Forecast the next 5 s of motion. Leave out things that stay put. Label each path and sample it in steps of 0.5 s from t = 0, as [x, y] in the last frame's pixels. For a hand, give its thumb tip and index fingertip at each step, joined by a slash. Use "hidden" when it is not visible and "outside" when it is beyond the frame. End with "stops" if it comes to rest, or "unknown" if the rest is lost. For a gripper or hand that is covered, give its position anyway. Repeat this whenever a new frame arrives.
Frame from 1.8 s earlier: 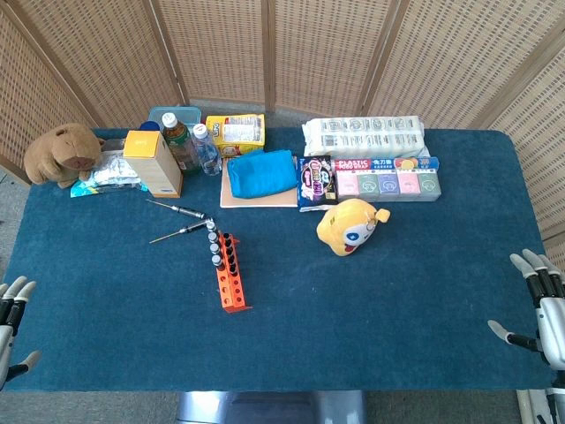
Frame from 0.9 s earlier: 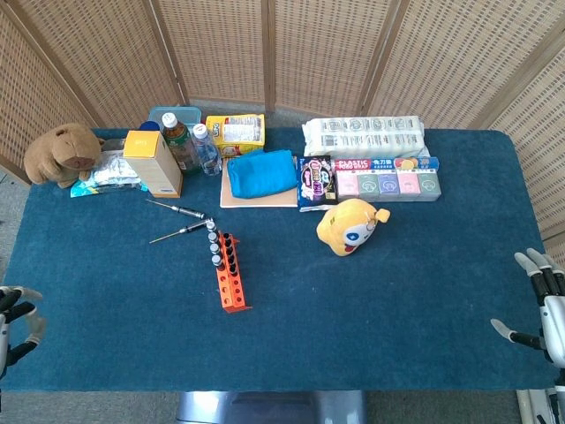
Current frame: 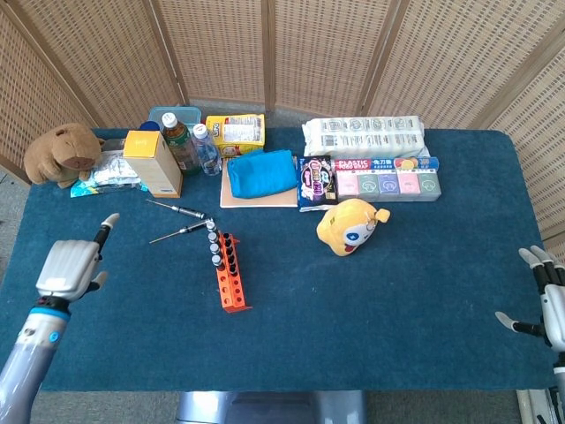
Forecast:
left hand: [105, 274]/[117, 215] [144, 258]/[157, 214] [162, 259]/[177, 212] [177, 257]/[192, 211] [189, 254]/[207, 210] [192, 254]/[209, 212] [192, 256]/[209, 214] [193, 257]/[209, 217] [190, 262]/[206, 222] [188, 259]/[206, 216] [198, 256]/[216, 213]

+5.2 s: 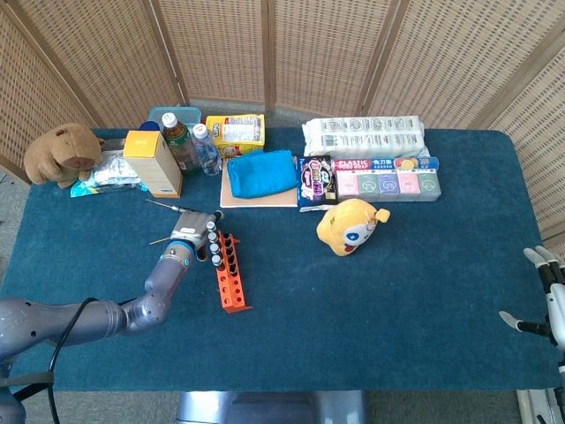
black and silver precision screwdriver: [182, 234] [182, 234] [180, 233] [180, 233] [180, 233] [177, 235] [169, 240] stops
left hand: [204, 259]/[222, 216] [203, 261]/[219, 221] [194, 263]/[210, 221] [195, 258]/[214, 215] [196, 261]/[214, 221] [190, 266]/[207, 225] [179, 272]/[198, 231] [185, 267]/[204, 223] [186, 272]/[204, 231] [178, 277]/[198, 235] [179, 269]/[200, 225]

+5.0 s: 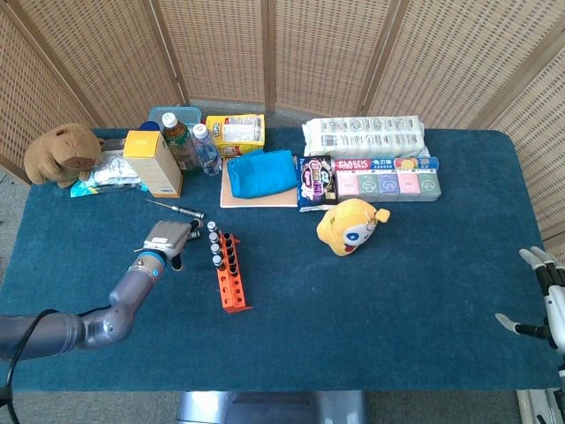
black and silver precision screwdriver: [169, 242] [169, 242] [163, 243] [158, 243] stops
left hand: [179, 269]/[200, 225] [185, 274]/[203, 232] [173, 281]/[193, 239] [167, 273]/[186, 232] [166, 258]/[179, 233] [168, 257]/[180, 235] [169, 256]/[179, 236] [170, 256]/[180, 236] [173, 253]/[182, 238] stops

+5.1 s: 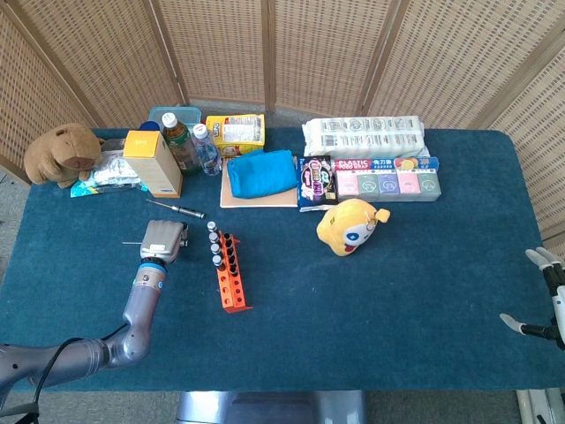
black and silver precision screwdriver: [158, 243] [158, 243] [160, 240] [163, 235] [162, 233] [157, 230] [153, 225] [156, 233] [171, 258] [189, 270] [203, 269]
left hand: [175, 251]/[184, 239] [177, 250]/[184, 240] [180, 249]/[186, 241] [181, 248]/[186, 241] [173, 244]/[179, 236] [154, 234]/[162, 224] [142, 225]/[150, 217] [143, 232]/[151, 224] [154, 257]/[163, 248] [171, 268]/[181, 260] [187, 267]/[198, 259]
right hand: [501, 314]/[526, 250] [502, 314]/[528, 250] [502, 314]/[529, 250] [502, 314]/[528, 250] [499, 315]/[524, 250] [494, 317]/[517, 252] [490, 319]/[511, 254] [490, 319]/[512, 254] [490, 319]/[512, 254] [490, 319]/[511, 254] [493, 317]/[516, 252]

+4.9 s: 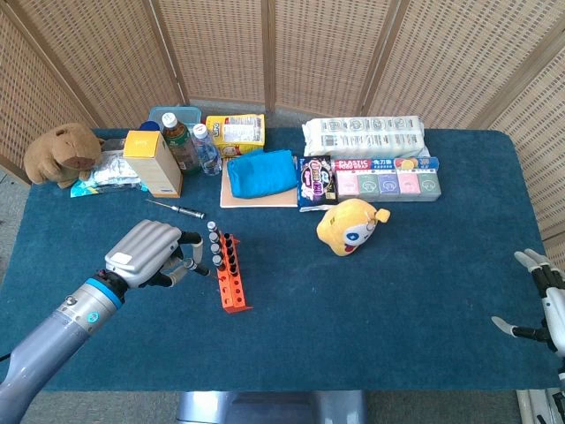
black and silver precision screwdriver: [202, 270] [205, 266] [207, 266] [208, 268] [207, 270] [207, 270] [210, 272] [221, 278] [225, 279] [225, 279] hidden
left hand: [186, 268]/[197, 260] [190, 264]/[200, 255] [192, 263]/[203, 255] [194, 266]/[204, 258] [193, 267]/[204, 260] [194, 267]/[204, 259] [197, 267]/[209, 255] [202, 264]/[222, 232] [211, 260]/[235, 222] [229, 274]/[256, 239] [232, 282]/[261, 249]
right hand: [493, 317]/[516, 253] [494, 316]/[518, 252] [495, 316]/[520, 252] [497, 316]/[521, 252] [497, 316]/[522, 252] [497, 316]/[523, 251] [498, 316]/[524, 251] [499, 316]/[525, 250] stops

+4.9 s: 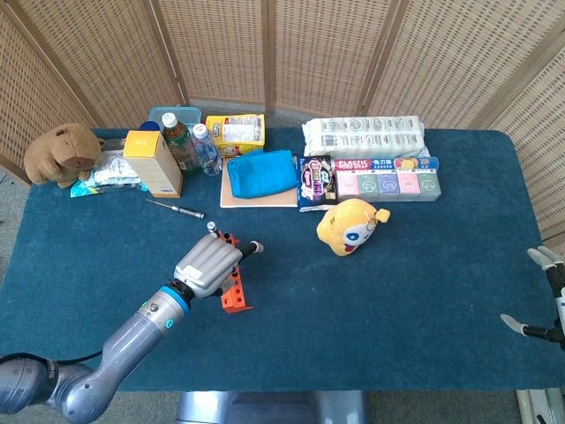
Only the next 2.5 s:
left hand: [233, 282]/[261, 249] [229, 282]/[258, 249] [223, 272]/[253, 231] [206, 263]/[236, 212] [137, 282]/[159, 214] [69, 313]/[76, 245]

